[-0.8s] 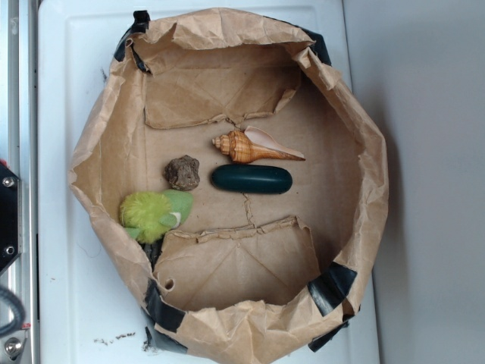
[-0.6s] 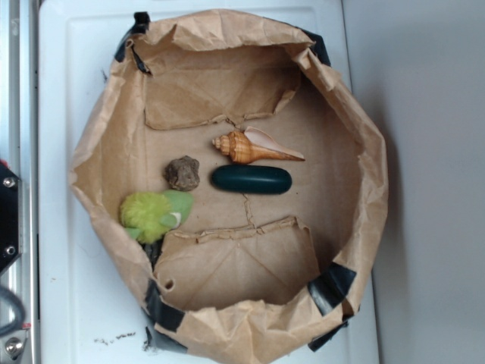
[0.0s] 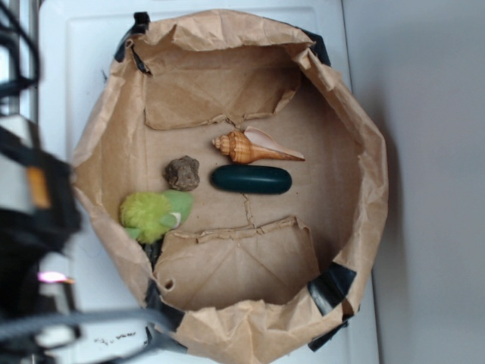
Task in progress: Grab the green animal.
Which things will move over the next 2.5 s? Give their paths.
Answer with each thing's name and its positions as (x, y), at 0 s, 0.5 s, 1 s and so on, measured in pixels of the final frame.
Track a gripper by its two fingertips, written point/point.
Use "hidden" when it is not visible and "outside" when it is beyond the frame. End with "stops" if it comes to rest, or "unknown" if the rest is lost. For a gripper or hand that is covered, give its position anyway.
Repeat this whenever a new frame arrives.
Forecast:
black robot gripper: (34, 196)/(27, 258) (171, 178)/(165, 239) (173, 180)/(165, 237) (176, 180)/(168, 234) (178, 180)/(171, 232) (181, 180)/(174, 230)

